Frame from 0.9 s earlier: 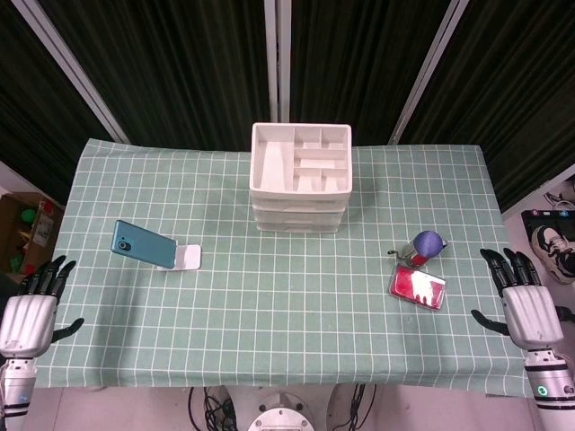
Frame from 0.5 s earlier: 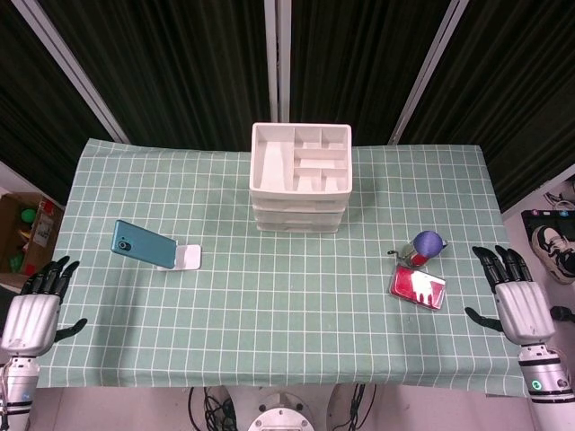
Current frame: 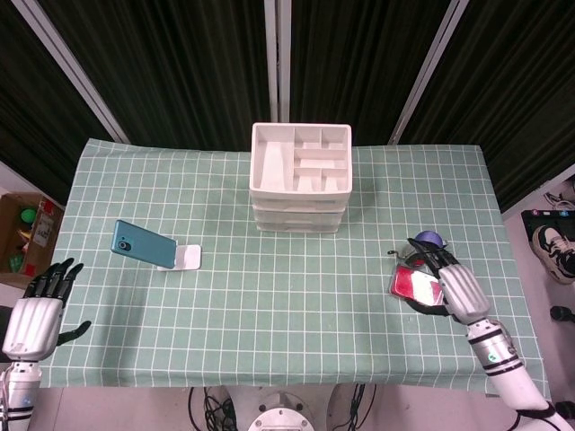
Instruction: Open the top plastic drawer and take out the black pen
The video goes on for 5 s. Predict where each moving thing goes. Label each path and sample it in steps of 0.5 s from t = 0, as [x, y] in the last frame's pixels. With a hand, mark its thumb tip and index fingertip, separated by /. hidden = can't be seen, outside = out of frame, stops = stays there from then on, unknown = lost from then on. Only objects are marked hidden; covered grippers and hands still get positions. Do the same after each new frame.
clear plastic drawer: [299, 187] [299, 187] [299, 187] [299, 187] [293, 185] [294, 190] [294, 195] [294, 195] [294, 195] [294, 201] [294, 220]
left robot hand: [90, 322]/[83, 265] [82, 329]/[73, 270] [79, 328]/[69, 269] [77, 327]/[66, 268] [76, 328]/[65, 269] [77, 328]/[66, 270] [78, 327]/[67, 268] stops
right robot hand: [405, 300]/[409, 240] [326, 272]/[325, 228] [298, 259]/[293, 210] [294, 252]/[287, 206] [287, 248]/[278, 205] [289, 258]/[280, 214] [294, 276]/[290, 231] [321, 268]/[306, 224] [320, 248]/[309, 206] [320, 247]/[309, 218] [325, 266]/[314, 241]

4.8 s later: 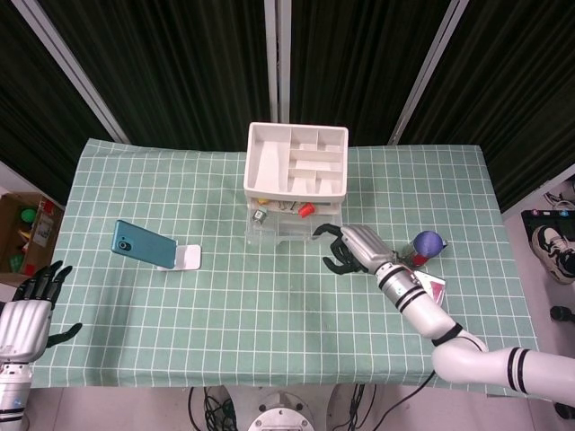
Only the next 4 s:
clear plastic drawer: [294, 215] [295, 229] stops
small red cap: [306, 210] [306, 227] [304, 226] hidden hidden hidden hidden hidden [295, 327]
small yellow cap: [263, 198] [264, 215] stops
small grey cube: [260, 215] [259, 233] stops
left robot hand: [82, 324]/[71, 267] [82, 325]/[72, 267] [77, 326]/[67, 269] [74, 329]/[61, 272] [71, 331]/[57, 274] [71, 331]/[56, 274] [70, 331]/[55, 273] [74, 331]/[60, 273] [74, 332]/[61, 274]
right robot hand: [323, 259]/[314, 235] [328, 277]/[314, 249] [337, 281]/[313, 232] [308, 253]/[300, 221] [278, 225]/[287, 215] [279, 223]/[288, 216] [274, 241]/[285, 240] [274, 302]/[287, 304] [267, 312]/[291, 319]

